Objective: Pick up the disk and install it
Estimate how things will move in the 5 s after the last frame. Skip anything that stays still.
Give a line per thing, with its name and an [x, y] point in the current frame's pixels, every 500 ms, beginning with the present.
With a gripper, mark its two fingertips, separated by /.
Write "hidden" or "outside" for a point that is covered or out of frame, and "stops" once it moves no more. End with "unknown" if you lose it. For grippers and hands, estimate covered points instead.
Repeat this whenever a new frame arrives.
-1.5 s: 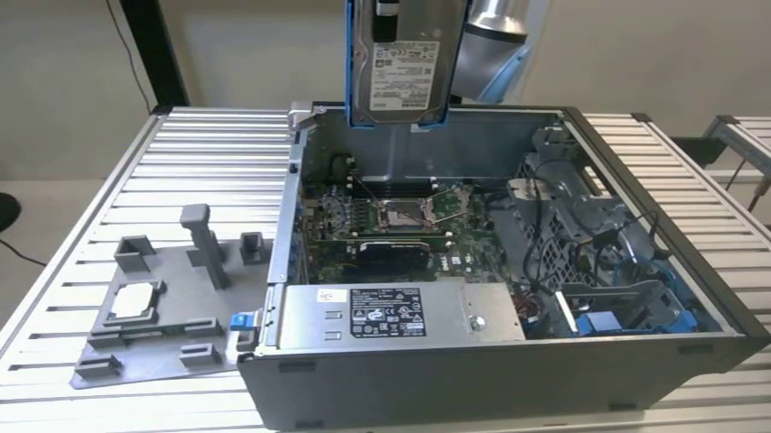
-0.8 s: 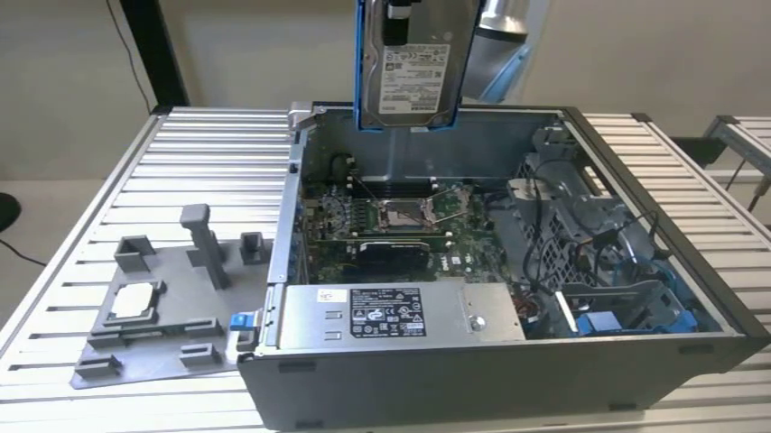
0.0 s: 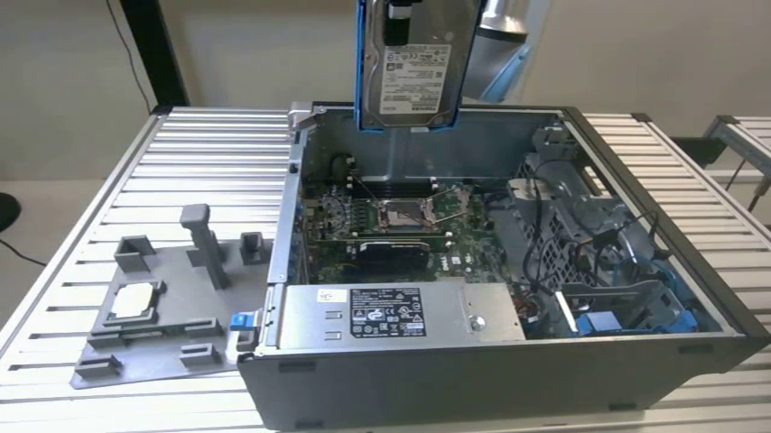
hard drive in blue caddy: [414, 51] [417, 48] [420, 45] [423, 42] [432, 42] [444, 43] [456, 44] [467, 47] [472, 50] [477, 54] [483, 59]
gripper: [395, 35]/[395, 35] [395, 35]/[395, 35] [395, 32]/[395, 32] [399, 23]/[399, 23] [410, 25]/[410, 25] [425, 26]/[425, 26] [437, 28]/[437, 28] [447, 30]/[447, 30] [452, 33]/[452, 33] [455, 36]/[455, 36] [460, 40]/[460, 40]

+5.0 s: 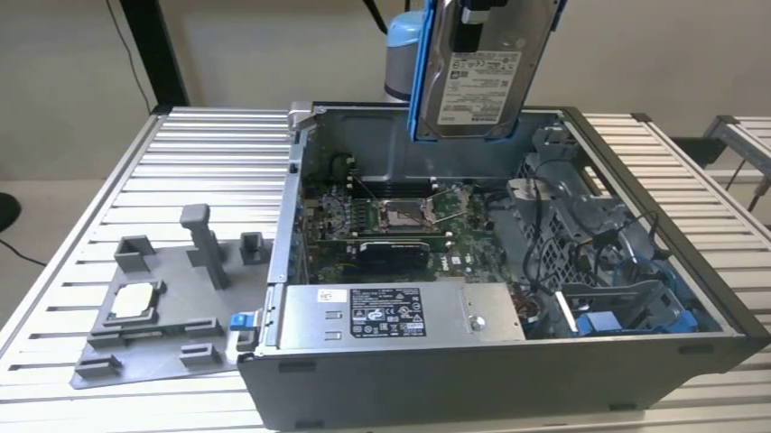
hard drive in blue caddy: [483, 59] [490, 63] [498, 68] [505, 72] [512, 76] [520, 80] [528, 84] [535, 88] [542, 92] [550, 95] [558, 97]
gripper: [460, 40]/[460, 40] [467, 45]/[467, 45] [474, 49]/[474, 49] [481, 53]/[481, 53] [489, 56]/[489, 56] [497, 60]/[497, 60] [505, 63]/[505, 63] [513, 67]/[513, 67] [519, 70]/[519, 70] [522, 73]/[522, 73] [528, 75]/[528, 75]

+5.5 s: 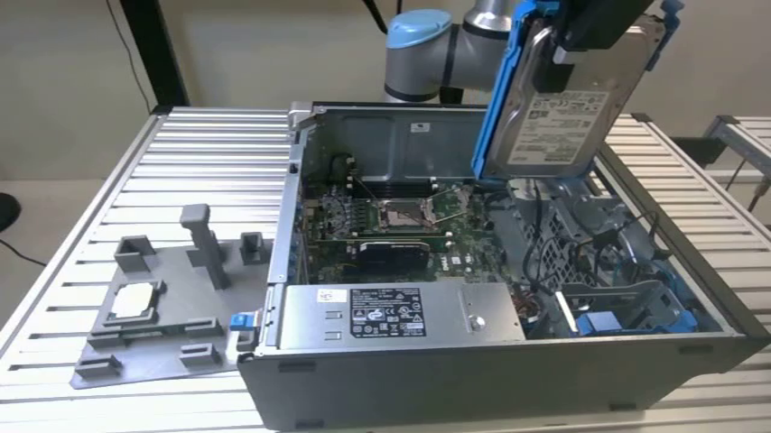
hard drive in blue caddy: [566, 100] [582, 104] [596, 108] [610, 112] [623, 117] [636, 122] [645, 127] [655, 132] [665, 136] [670, 141] [672, 144]
gripper: [542, 78]/[542, 78] [557, 81]/[557, 81] [571, 85]/[571, 85] [586, 89]/[586, 89] [599, 94]/[599, 94] [612, 98]/[612, 98] [624, 102]/[624, 102] [637, 107]/[637, 107] [643, 110]/[643, 110] [652, 118]/[652, 118] [655, 125]/[655, 125]

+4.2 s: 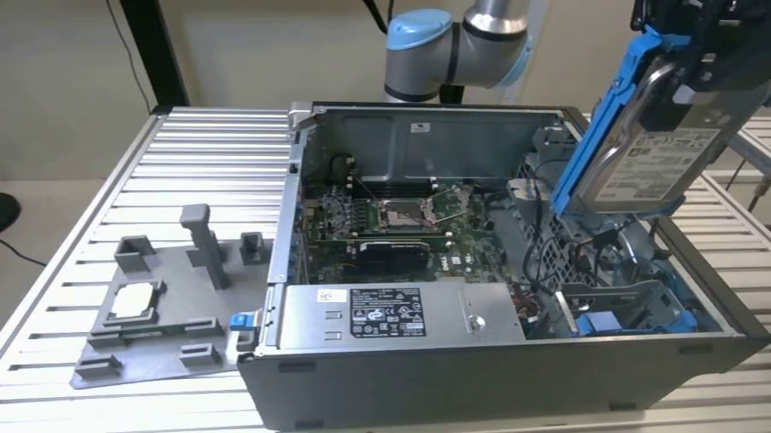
hard drive in blue caddy: [669, 138] [671, 142] [672, 146] [674, 150] [676, 154] [677, 155] [675, 154] [676, 155] [678, 158] [680, 171] [683, 183]
gripper: [646, 113]/[646, 113] [655, 121]/[655, 121] [655, 127]/[655, 127] [655, 131]/[655, 131] [656, 131]/[656, 131] [655, 131]/[655, 131] [654, 130]/[654, 130] [654, 129]/[654, 129] [658, 133]/[658, 133] [663, 145]/[663, 145] [667, 158]/[667, 158]

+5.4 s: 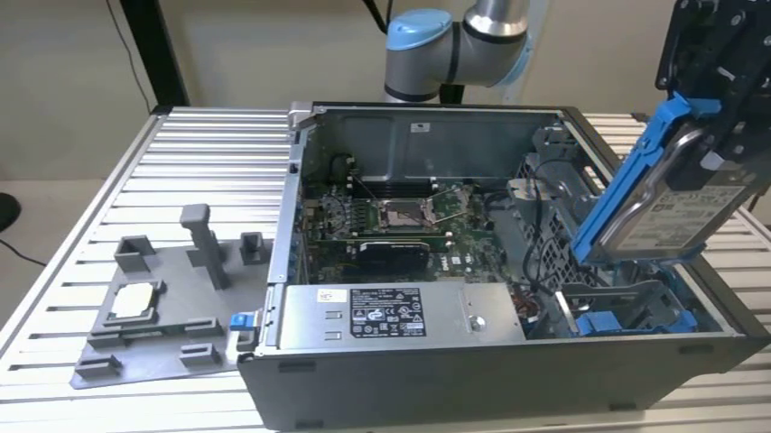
hard drive in blue caddy: [685, 194] [683, 199] [681, 205] [678, 213] [673, 224] [671, 232] [668, 240] [664, 248] [659, 256] [655, 264] [651, 272]
gripper: [671, 169]/[671, 169] [672, 180]/[672, 180] [672, 180]/[672, 180] [667, 190]/[667, 190] [664, 200]/[664, 200] [662, 209]/[662, 209] [660, 217]/[660, 217] [656, 226]/[656, 226] [652, 235]/[652, 235] [648, 244]/[648, 244] [644, 252]/[644, 252]

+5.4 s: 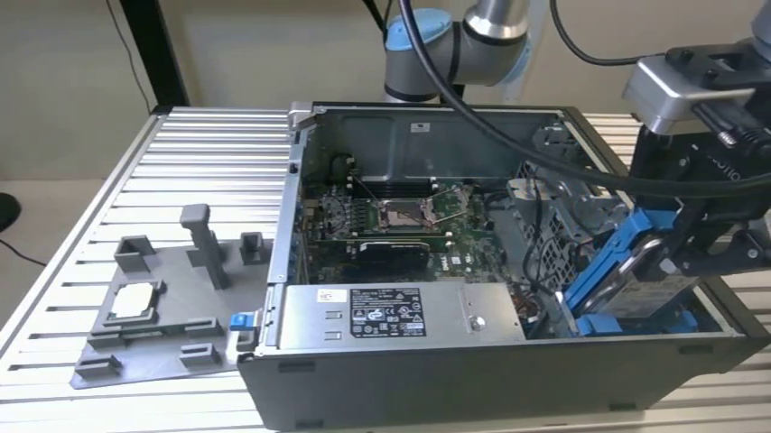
hard drive in blue caddy: [647, 278] [643, 282] [639, 288] [634, 295] [633, 296] [639, 288] [651, 275] [662, 264] [673, 253] [678, 249] [679, 250]
gripper: [640, 259]/[640, 259] [635, 266]/[635, 266] [631, 272]/[631, 272] [628, 278]/[628, 278] [627, 279]/[627, 279] [630, 274]/[630, 274] [643, 258]/[643, 258] [657, 240]/[657, 240] [668, 227]/[668, 227] stops

